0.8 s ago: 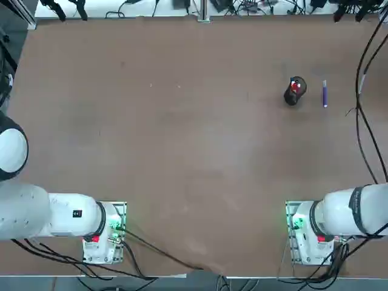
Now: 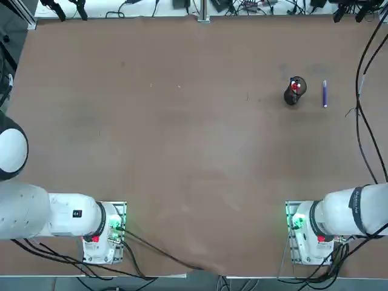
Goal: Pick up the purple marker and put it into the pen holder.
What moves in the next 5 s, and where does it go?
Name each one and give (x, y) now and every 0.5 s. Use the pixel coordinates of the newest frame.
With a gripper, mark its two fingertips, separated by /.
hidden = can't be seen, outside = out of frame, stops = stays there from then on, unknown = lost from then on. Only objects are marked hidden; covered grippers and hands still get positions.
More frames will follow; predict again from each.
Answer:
purple marker: (324, 94) (324, 94) (324, 94) (324, 94) (324, 94) (324, 94) (324, 94) (323, 94) (323, 92) (335, 72) (352, 44)
right gripper: (336, 22)/(358, 22) (336, 30)/(359, 29) (341, 49)/(363, 50) (333, 59)/(352, 63) (325, 69)/(341, 75) (319, 77)/(333, 83) (318, 83)/(330, 88) (320, 85)/(326, 88) (322, 85)/(326, 87) (334, 65)/(339, 67) (351, 38)/(358, 41)

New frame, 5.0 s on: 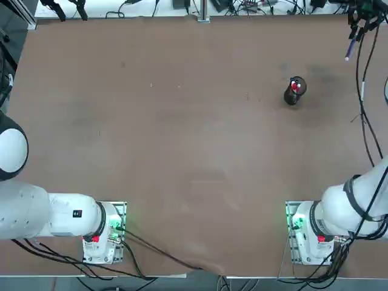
purple marker: (352, 44) (347, 46) (337, 49) (324, 58) (316, 68) (310, 77) (304, 85) (298, 93) stops
right gripper: (351, 38)/(358, 41) (353, 36)/(359, 39) (344, 39)/(351, 42) (331, 50)/(337, 53) (321, 62)/(326, 65) (314, 66)/(321, 70) (308, 68)/(318, 73) (303, 70)/(314, 76) (309, 59)/(322, 65) (313, 49)/(330, 55) (318, 39)/(338, 43)

